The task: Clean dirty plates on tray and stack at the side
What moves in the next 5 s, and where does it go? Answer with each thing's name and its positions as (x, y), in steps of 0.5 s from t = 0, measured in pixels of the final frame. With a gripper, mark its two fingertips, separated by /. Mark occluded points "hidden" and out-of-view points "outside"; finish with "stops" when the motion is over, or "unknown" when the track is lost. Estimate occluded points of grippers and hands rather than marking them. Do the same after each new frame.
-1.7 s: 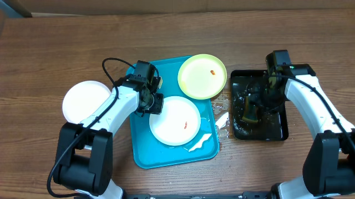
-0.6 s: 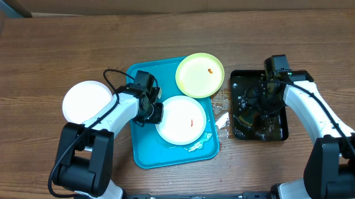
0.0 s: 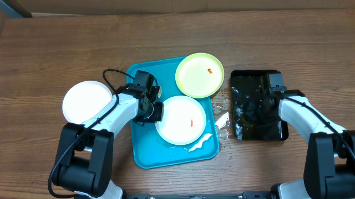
white plate: (181, 120) (180, 121) (180, 121) (180, 121) (181, 121) (183, 120) (184, 116) (187, 109) (202, 94) (243, 74) (260, 69)
green and yellow sponge: (251, 117) (228, 108) (201, 111) (184, 124) (192, 124) (209, 117) (227, 109) (241, 111) (253, 112) (253, 112) hidden
robot's left gripper: (156, 118)/(156, 118) (156, 120)/(156, 120) (155, 119)/(156, 119) (155, 119)/(156, 119) (155, 119)/(155, 119) (158, 119)/(158, 119) (156, 119)/(157, 119) (152, 114)/(152, 114) (172, 88)/(172, 88) (224, 60)/(224, 60) (246, 53)/(246, 53)
robot's right gripper: (249, 116)/(250, 117) (248, 102)/(248, 102) (190, 113)/(190, 113) (184, 125)/(184, 125) (199, 128)/(199, 128) (209, 123)/(209, 123) (242, 99)/(242, 99) (247, 107)/(256, 112) (282, 92)/(301, 111) (297, 100)/(315, 120) (296, 101)/(315, 121)

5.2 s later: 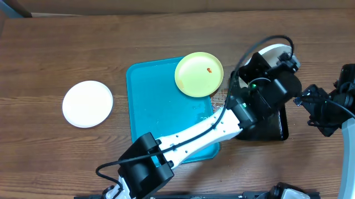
white plate: (265, 67) (259, 69) (254, 70) (237, 71) (174, 74) (68, 83) (87, 104) stops
yellow plate: (199, 75) (199, 75) (199, 75) (199, 75) (199, 75) (199, 75) (199, 75) (199, 75) (199, 75) (189, 85) (180, 96)
robot's left gripper: (253, 54)/(253, 54) (249, 52)/(249, 52) (247, 53)/(247, 53) (236, 57)/(236, 57) (130, 64)/(130, 64) (43, 103)/(43, 102) (59, 119)/(63, 115) (115, 73)/(131, 68) (173, 79)/(185, 78) (174, 87)/(182, 84) (172, 94)/(172, 94)

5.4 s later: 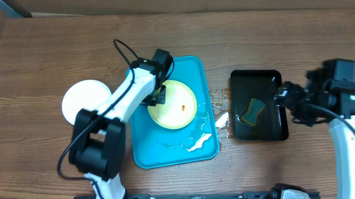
yellow plate: (172, 104) (174, 111) (176, 116) (177, 117) (177, 117) (177, 117) (178, 115) stops
green and yellow sponge: (253, 112) (252, 113) (250, 118) (252, 121) (253, 123) (250, 119) (249, 120) (249, 124) (250, 124) (250, 118) (240, 97)
robot's left gripper: (146, 102)/(147, 102) (149, 111)/(149, 111) (151, 116)/(152, 116) (150, 117)/(153, 117) (150, 117)/(154, 117) (149, 117)/(155, 117) (147, 116)/(159, 116) (152, 112)/(156, 112) stops
robot's right gripper: (269, 97)/(290, 110) (249, 108)/(260, 113) (251, 118)/(251, 118) (249, 111)/(262, 117) (256, 121)/(256, 121) (249, 111)/(262, 116) (248, 123)/(248, 124) (246, 121)/(255, 124) (245, 114)/(258, 119) (253, 124)/(254, 124) (243, 94)/(243, 94)

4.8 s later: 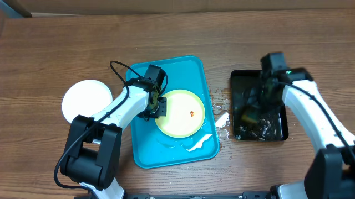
yellow plate: (180, 113) (180, 113) (180, 113) (180, 113) (175, 113) (169, 111) (169, 110) (168, 110) (182, 98) (221, 77) (253, 63)
green and yellow sponge: (251, 110) (210, 101) (188, 108) (185, 115) (190, 117) (207, 115) (225, 113) (243, 111) (250, 112) stops
robot's left gripper: (155, 114)/(155, 114) (155, 114)/(155, 114) (155, 114)/(155, 114) (155, 114)/(155, 114) (149, 113)/(149, 113) (144, 113)/(144, 113) (142, 113)/(142, 113) (142, 109)/(142, 109) (152, 101)/(152, 101) (197, 60)/(197, 60) (231, 52)/(231, 52)
robot's right gripper: (253, 104)/(253, 104) (207, 95)/(207, 95) (177, 109)/(177, 109) (190, 112)/(190, 112) (199, 114)/(199, 114) (208, 110)/(208, 110) (234, 91)/(234, 91) (252, 104)/(256, 107) (257, 93)/(276, 106) (282, 88)/(300, 107) (280, 92)/(299, 110)

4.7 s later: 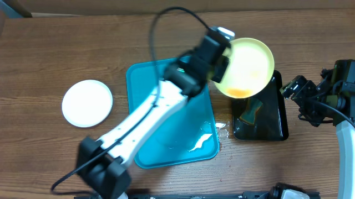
yellow plate: (243, 68) (259, 60) (254, 59) (260, 57) (224, 60) (189, 62) (154, 65) (92, 89) (86, 104) stops
robot's left gripper: (217, 58)/(217, 58) (241, 50)/(241, 50) (242, 48)/(242, 48) (248, 45)/(248, 45) (244, 47)/(245, 47) (240, 44)/(240, 44) (112, 66)/(112, 66) (60, 105)/(60, 105) (50, 118)/(64, 104) (72, 102)/(90, 90) (102, 90)/(133, 95)
robot's right gripper: (281, 90)/(299, 109) (280, 92)/(299, 111) (320, 98)/(332, 125) (324, 98)/(334, 127) stops

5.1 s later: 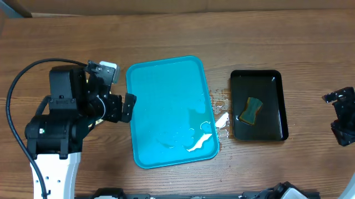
robot's left gripper: (103, 93)/(135, 99) (105, 92)/(136, 98) (108, 93)/(138, 97) (112, 95)/(140, 98) (113, 96)/(140, 99) (113, 96)/(140, 99) (113, 96)/(140, 99) (114, 95)/(142, 99) (99, 98)/(135, 108) (100, 105)/(135, 111) (101, 111)/(133, 114)
robot's right gripper: (323, 98)/(333, 127) (323, 98)/(333, 127) (321, 92)/(335, 120) (273, 72)/(306, 74) (265, 111)/(295, 110) (261, 110)/(290, 108) (258, 113)/(286, 111) stops

